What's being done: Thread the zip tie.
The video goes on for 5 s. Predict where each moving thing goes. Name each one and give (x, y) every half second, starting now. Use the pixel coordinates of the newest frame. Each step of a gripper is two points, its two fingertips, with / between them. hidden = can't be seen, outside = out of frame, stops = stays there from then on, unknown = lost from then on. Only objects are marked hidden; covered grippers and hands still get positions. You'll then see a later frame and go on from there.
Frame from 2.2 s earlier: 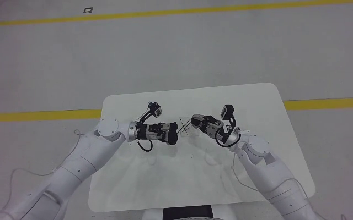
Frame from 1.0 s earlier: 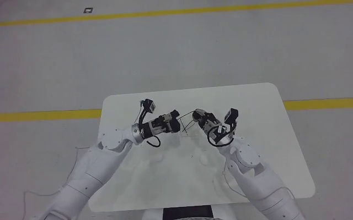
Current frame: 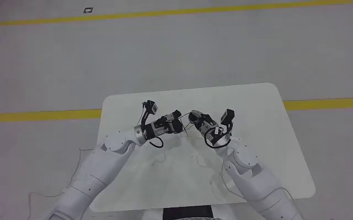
black zip tie: (184, 116) (183, 118) (183, 119) (182, 120) (178, 121) (178, 121) (178, 121) (178, 121) (178, 121) (177, 121) (175, 120)
robot's left gripper: (181, 125)/(179, 113) (182, 124)/(181, 114) (183, 121)/(183, 115) (183, 121)/(183, 115) (183, 121)/(183, 115) (184, 120)/(184, 115) (184, 119)/(184, 115) (184, 119)/(183, 115) (184, 118)/(184, 116) (184, 118)/(185, 118) (182, 117)/(182, 117)
robot's right gripper: (192, 111)/(192, 111) (192, 113)/(192, 113) (193, 114)/(193, 114) (192, 115)/(192, 115) (189, 117)/(189, 117) (188, 117)/(188, 118) (187, 118)/(187, 118) (187, 118)/(187, 118) (187, 118)/(187, 118) (187, 117)/(187, 117) (192, 112)/(191, 118)

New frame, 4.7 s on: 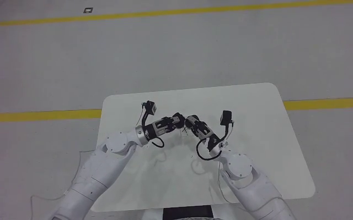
black zip tie: (177, 120) (173, 120) (173, 120) (166, 123) (159, 127) (152, 129) (148, 128) (145, 127) stops
robot's left gripper: (184, 118)/(184, 117) (180, 117)/(180, 117) (179, 116)/(179, 116) (159, 122)/(159, 122) (160, 128)/(160, 128) (158, 125)/(158, 125) (152, 124)/(151, 124) stops
robot's right gripper: (188, 117)/(188, 117) (198, 109)/(196, 122) (200, 108)/(198, 125) (200, 108)/(198, 125) (200, 108)/(198, 125) (200, 108)/(198, 125) (198, 105)/(198, 122) (188, 106)/(198, 123) (177, 103)/(192, 116) (175, 105)/(195, 115) (173, 108)/(195, 114)

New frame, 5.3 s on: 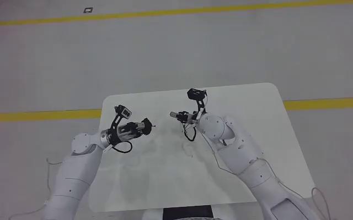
robot's right gripper: (170, 114)/(194, 117) (171, 121)/(197, 122) (171, 122)/(197, 122) (174, 121)/(195, 122) (183, 125)/(198, 125) (184, 128)/(201, 127) (186, 127)/(197, 127) (188, 126)/(195, 126) (190, 126)/(197, 126) (191, 127)/(197, 127) (194, 126)/(194, 126)

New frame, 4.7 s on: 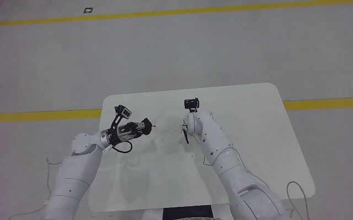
black zip tie: (145, 127) (145, 127) (145, 127) (145, 127) (145, 127) (145, 127) (146, 126) (151, 122) (156, 118) (161, 119) (161, 119)
black zip tie: hidden hidden hidden (185, 118) (183, 115) (180, 105) (179, 103) (178, 104) stops
robot's left gripper: (152, 124)/(151, 124) (152, 124)/(151, 124) (152, 124)/(151, 124) (152, 124)/(151, 124) (152, 124)/(151, 124) (152, 124)/(151, 124) (154, 122)/(154, 122) (159, 115)/(159, 115) (161, 115)/(161, 115) (167, 116)/(167, 116) (167, 116)/(167, 116)
robot's right gripper: (192, 127)/(196, 126) (194, 125)/(194, 125) (192, 124)/(192, 124) (184, 118)/(184, 118) (183, 115)/(183, 115) (180, 104)/(180, 104) (178, 102)/(178, 102) (179, 106)/(179, 106) stops

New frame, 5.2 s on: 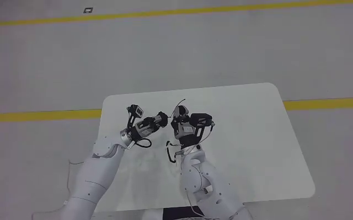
black zip tie: (176, 107) (176, 107) (176, 108) (175, 109) (175, 109) (174, 110) (173, 111) (172, 112) (174, 112) (174, 113) (168, 108)
robot's right gripper: (176, 106)/(177, 106) (177, 107)/(177, 107) (176, 107)/(176, 107) (175, 109)/(176, 109) (177, 109)/(177, 109) (174, 110)/(174, 110) (173, 111)/(173, 111) (172, 113)/(173, 113) (174, 112)/(174, 112) (165, 116)/(192, 114) (168, 120)/(190, 121)

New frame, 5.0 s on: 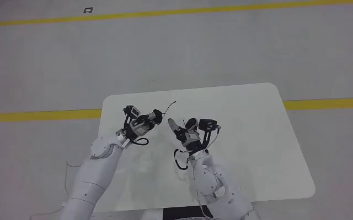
black zip tie: (156, 115) (151, 117) (150, 120) (150, 123) stops
black zip tie: (168, 108) (162, 108) (161, 112) (161, 116) (161, 117) (162, 118) (162, 118) (162, 118) (162, 117) (162, 118) (156, 121)
robot's left gripper: (161, 112)/(161, 112) (157, 116)/(157, 116) (157, 117)/(157, 116) (157, 121)/(157, 121) stops
robot's right gripper: (168, 120)/(190, 121) (167, 123)/(172, 132) (170, 120)/(169, 133) (176, 117)/(162, 138) (178, 114)/(160, 136) (178, 112)/(158, 135) (170, 114)/(157, 129) (168, 116)/(159, 127) (165, 119)/(160, 125) (163, 120)/(160, 125) (162, 122)/(162, 122)

